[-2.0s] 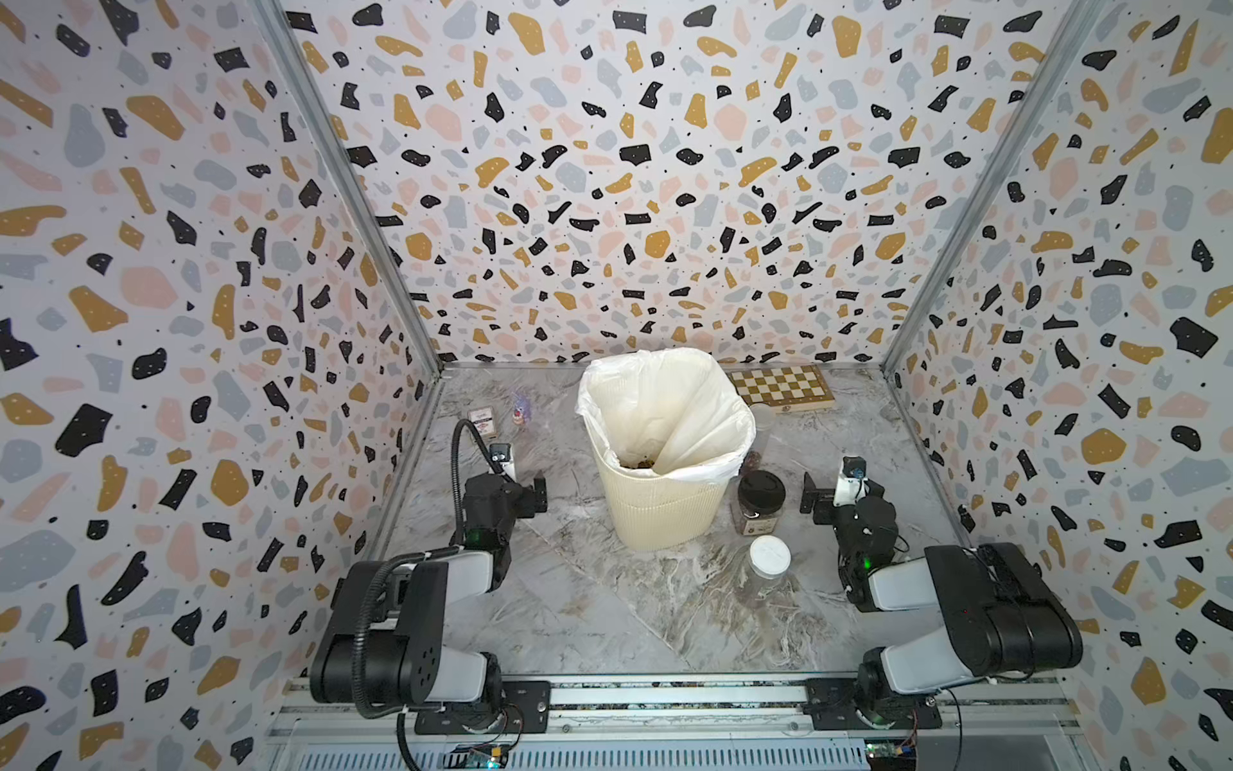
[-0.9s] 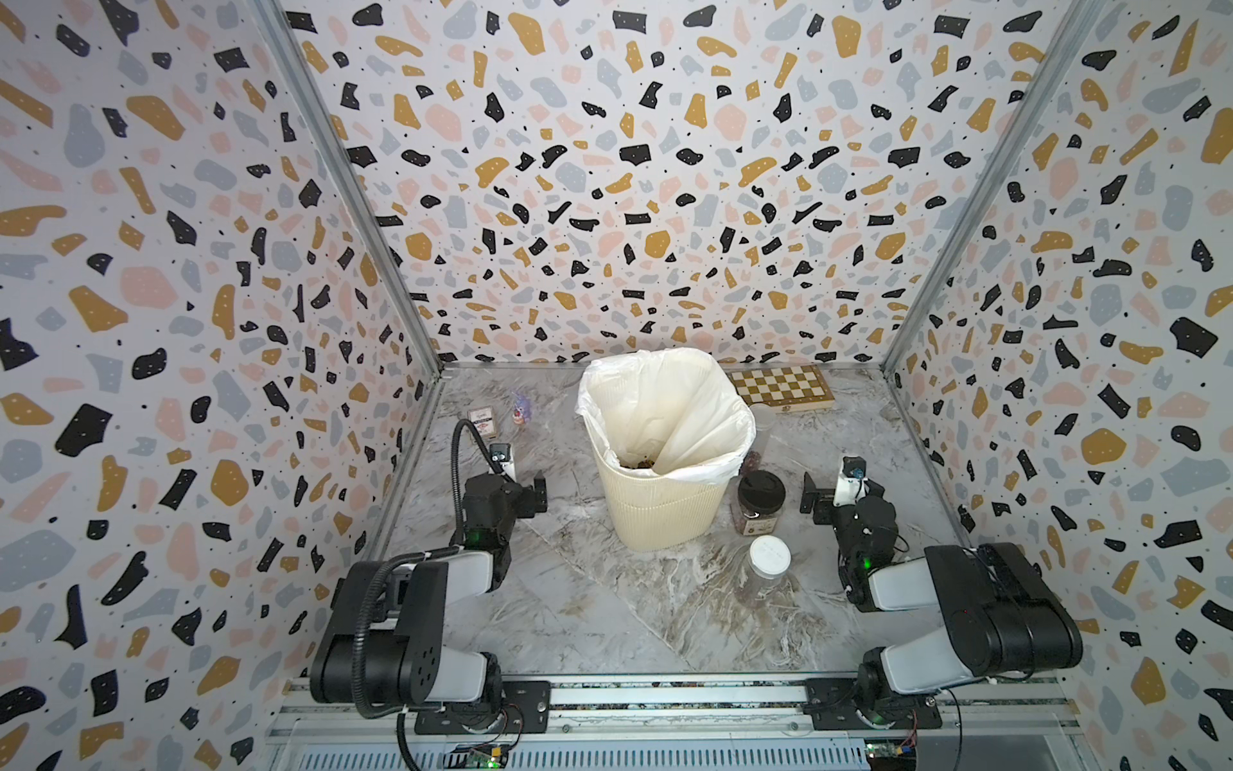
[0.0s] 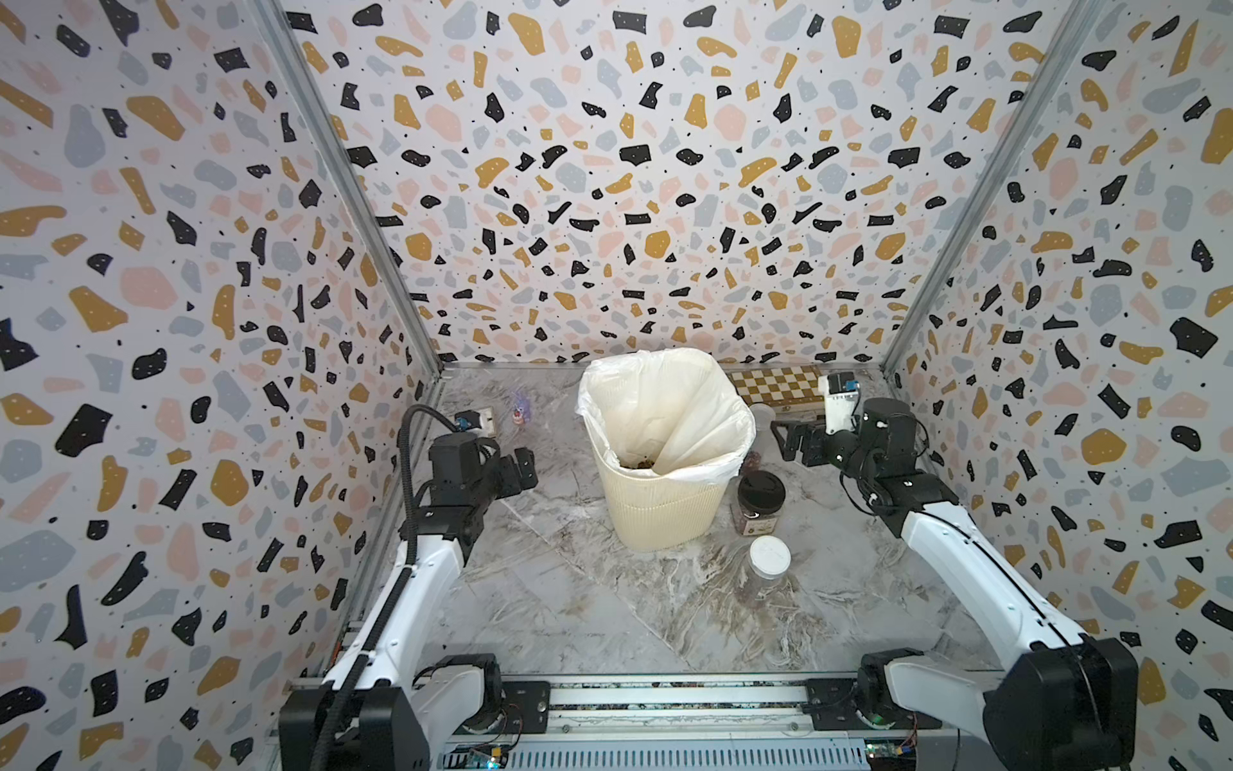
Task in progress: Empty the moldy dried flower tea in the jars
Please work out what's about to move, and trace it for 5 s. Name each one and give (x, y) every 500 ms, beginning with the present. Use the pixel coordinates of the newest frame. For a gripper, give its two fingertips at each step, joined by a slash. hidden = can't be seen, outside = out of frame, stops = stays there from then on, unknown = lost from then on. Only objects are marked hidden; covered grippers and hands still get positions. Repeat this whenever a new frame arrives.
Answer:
clear jar of dried flower tea: (765, 572) (765, 572) (765, 572) (764, 572) (746, 565) (709, 540) (683, 554) (671, 561) (660, 569) (658, 559) (653, 557)
white jar lid: (769, 555) (769, 555) hidden (768, 555) (757, 543) (740, 516) (717, 527) (705, 533) (693, 541) (691, 527) (687, 524)
left gripper: (532, 457)/(514, 449) (540, 483)/(523, 471) (551, 494)/(534, 482) (556, 498)/(539, 486) (576, 505)/(558, 492) (608, 526)/(593, 513) (647, 567)/(625, 539) (673, 590)/(654, 552) (676, 595)/(655, 554) (674, 591)/(650, 552) (672, 586)/(645, 553)
right gripper: (773, 430)/(792, 420) (723, 510)/(746, 496) (733, 558)/(760, 540) (745, 566)/(776, 549) (732, 559)/(763, 541) (717, 535)/(737, 514) (703, 545)/(722, 523) (693, 553)/(713, 528) (680, 563)/(701, 537) (678, 553)/(699, 525) (676, 548)/(695, 508)

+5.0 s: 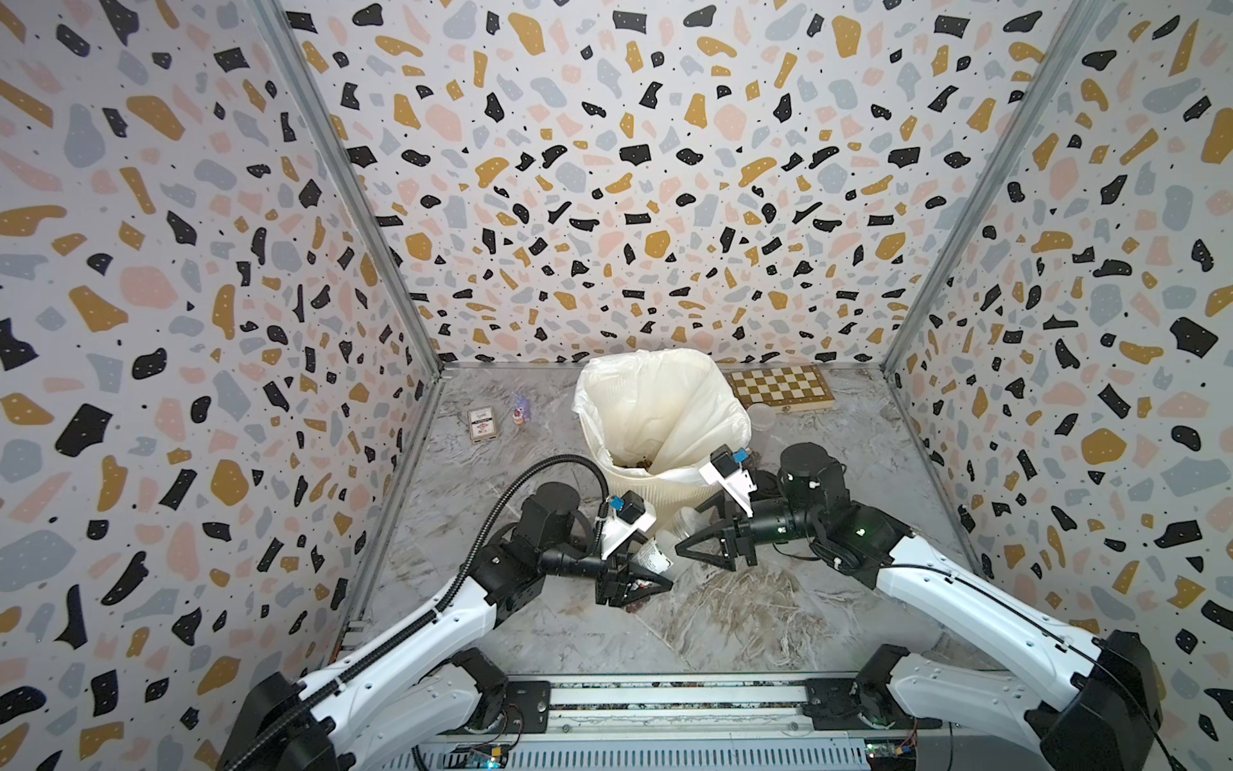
clear jar of dried flower tea: (653, 557) (649, 555) (640, 541) (619, 523) (615, 515) (616, 515) (653, 545) (657, 550) (659, 551) (664, 562) (665, 574)
white jar lid: (688, 524) (677, 521) (667, 510) (642, 488) (632, 480) (636, 482) (680, 522) (689, 532) (691, 535) (693, 547) (696, 559)
cream trash bin with white liner: (661, 447) (661, 447) (660, 446) (657, 436) (655, 420) stops
left gripper: (672, 586)/(645, 553) (668, 582)/(639, 551) (653, 571)/(625, 540) (634, 550)/(604, 525) (626, 542)/(597, 520) (628, 544)/(599, 520) (657, 574)/(634, 540) (661, 576)/(642, 540) (661, 575)/(643, 540) (664, 591)/(648, 550) (663, 605)/(649, 561)
right gripper: (676, 549)/(696, 509) (685, 532)/(694, 501) (695, 526)/(710, 501) (663, 557)/(676, 533) (653, 518)/(672, 497) (667, 515)/(686, 488) (703, 526)/(717, 497) (693, 539)/(704, 513) (685, 543)/(697, 518) (693, 562)/(699, 526) (701, 582)/(694, 534)

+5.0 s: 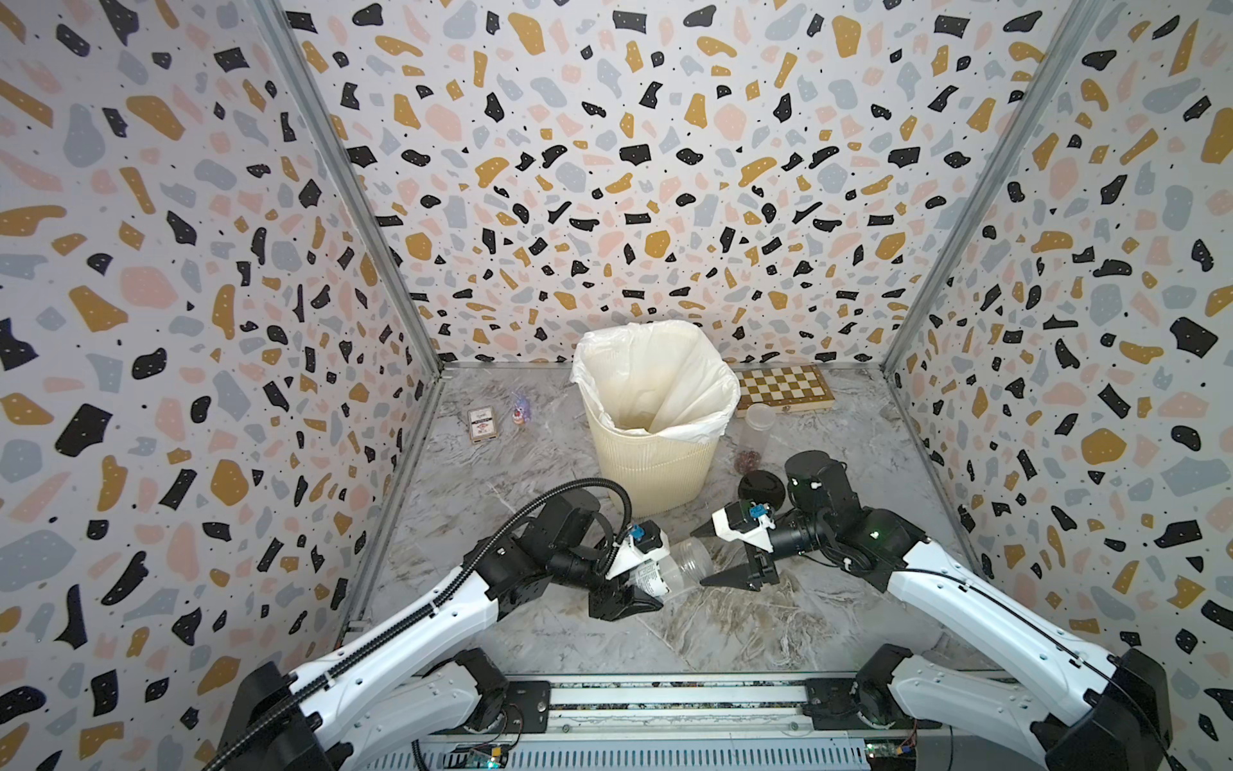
clear jar of dried flower tea: (665, 574) (663, 563) (660, 548) (659, 540) (660, 544) stops
white jar lid: (696, 559) (694, 547) (691, 533) (690, 525) (692, 529) stops
left gripper: (663, 605)/(649, 561) (663, 592)/(648, 551) (663, 575)/(646, 538) (663, 565)/(645, 530) (664, 569)/(646, 533) (666, 586)/(649, 543) (666, 584)/(649, 543) stops
right gripper: (701, 582)/(694, 534) (695, 564)/(695, 522) (687, 539)/(696, 506) (676, 529)/(694, 504) (679, 536)/(696, 510) (689, 557)/(695, 519) (686, 546)/(693, 511) (682, 535)/(691, 503) (680, 528)/(694, 503) (678, 530)/(694, 511) (676, 544)/(696, 518)

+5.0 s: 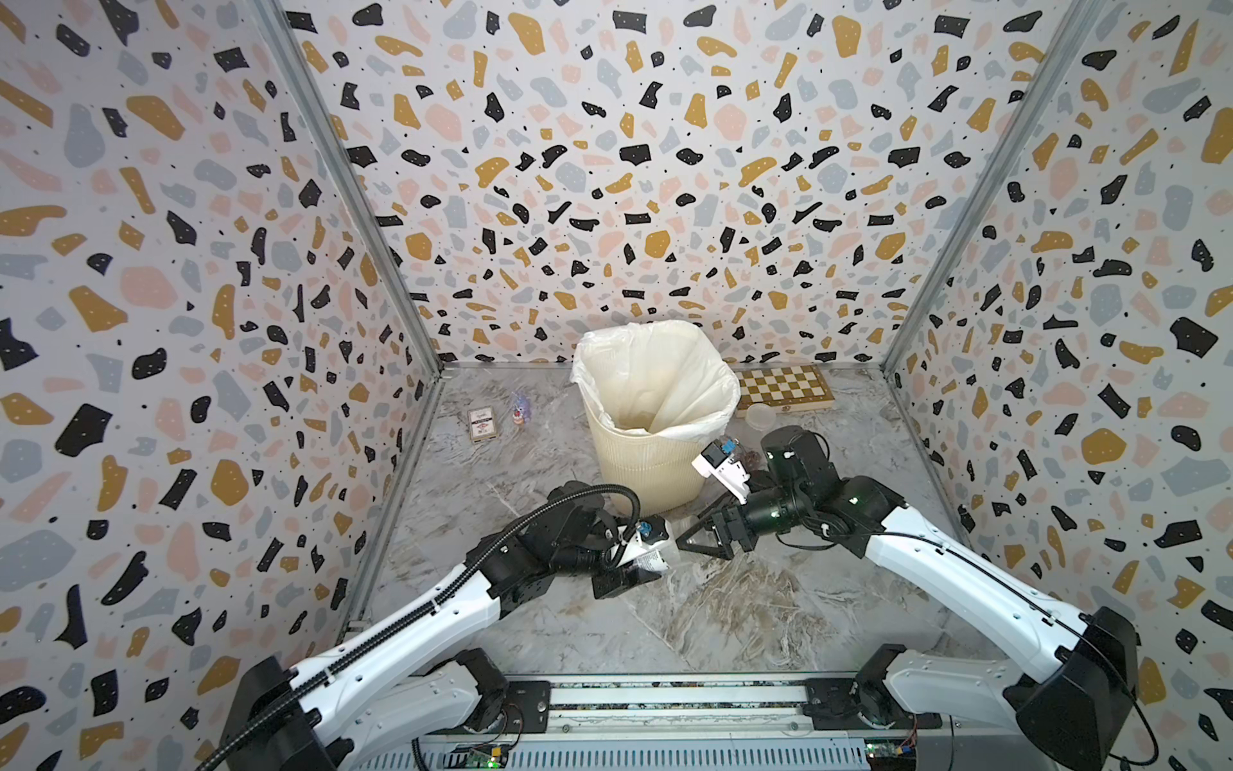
right gripper: (676, 544)/(696, 518) (682, 557)/(697, 524) (694, 574)/(701, 526) (694, 576)/(696, 503) (688, 511)/(705, 480) (679, 539)/(697, 515) (684, 549)/(697, 520) (690, 573)/(695, 523) (691, 560)/(695, 511) (688, 519)/(703, 487) (678, 529)/(696, 505)

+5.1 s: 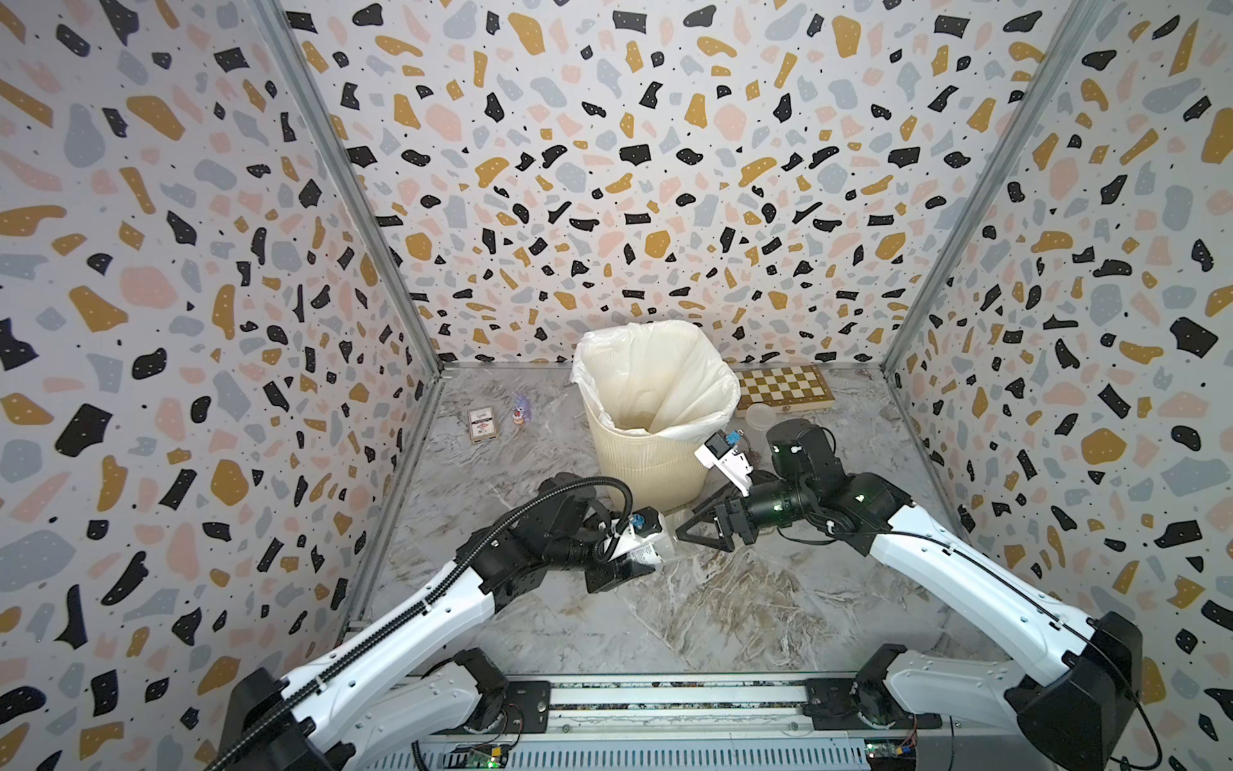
right gripper: (676, 534)/(694, 511) (680, 549)/(694, 520) (685, 573)/(688, 521) (689, 577)/(686, 514) (682, 523)/(694, 487) (678, 551)/(693, 518) (686, 565)/(692, 522) (694, 569)/(694, 518) (703, 561)/(697, 509) (764, 518)/(768, 486) (810, 490)/(821, 474)

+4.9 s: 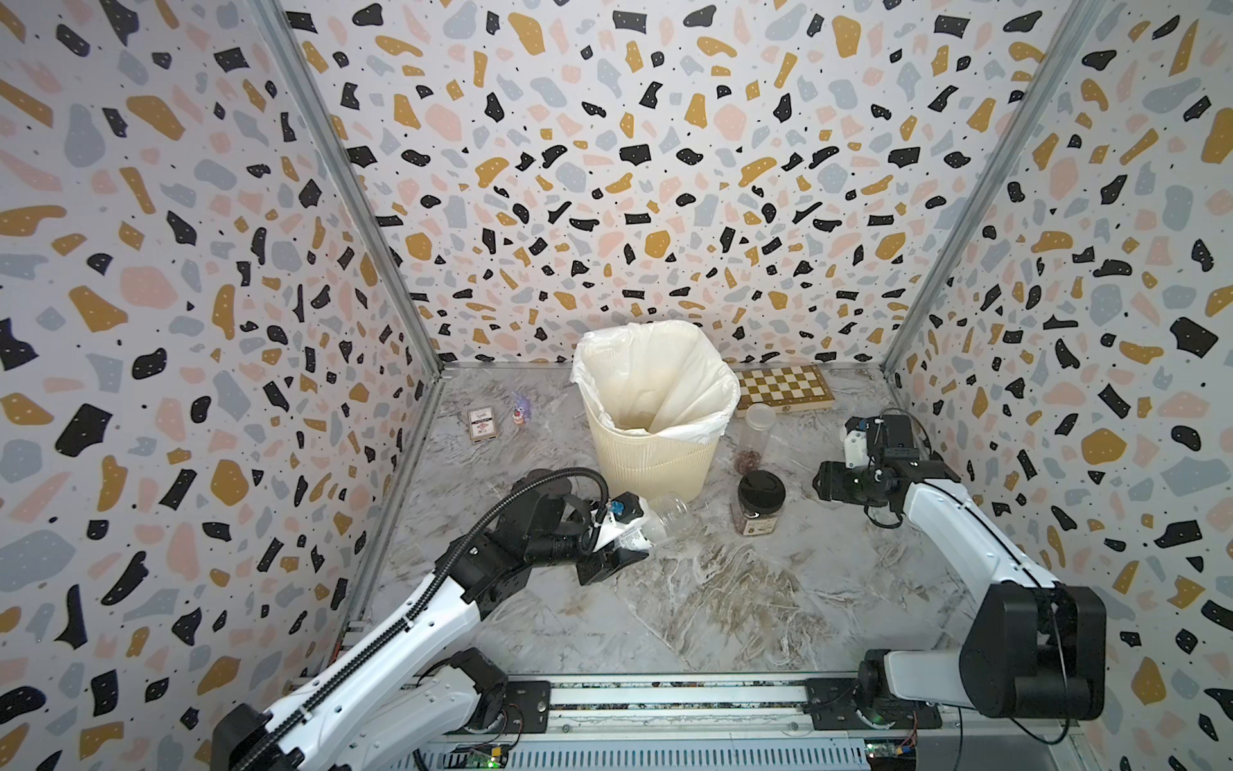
clear jar of dried flower tea: (644, 530) (642, 530) (645, 528) (673, 497) (716, 460) (727, 442) (728, 435) (738, 418) (749, 399) (741, 404) (724, 413)
left gripper: (649, 555)/(628, 520) (647, 555)/(626, 520) (651, 553)/(630, 518) (682, 526)/(656, 493) (724, 495)/(698, 465) (736, 474)/(709, 450) (738, 464)/(711, 442) (713, 426)/(693, 412) (684, 384)/(672, 378) (702, 384)/(688, 376) (699, 397)/(690, 385)
right gripper: (813, 484)/(825, 468) (799, 515)/(809, 495) (792, 509)/(805, 490) (798, 468)/(811, 454) (771, 466)/(786, 449) (730, 465)/(745, 443) (711, 436)/(730, 423) (722, 414)/(741, 404) (736, 393)/(755, 386) (717, 427)/(744, 397) (705, 435)/(731, 401)

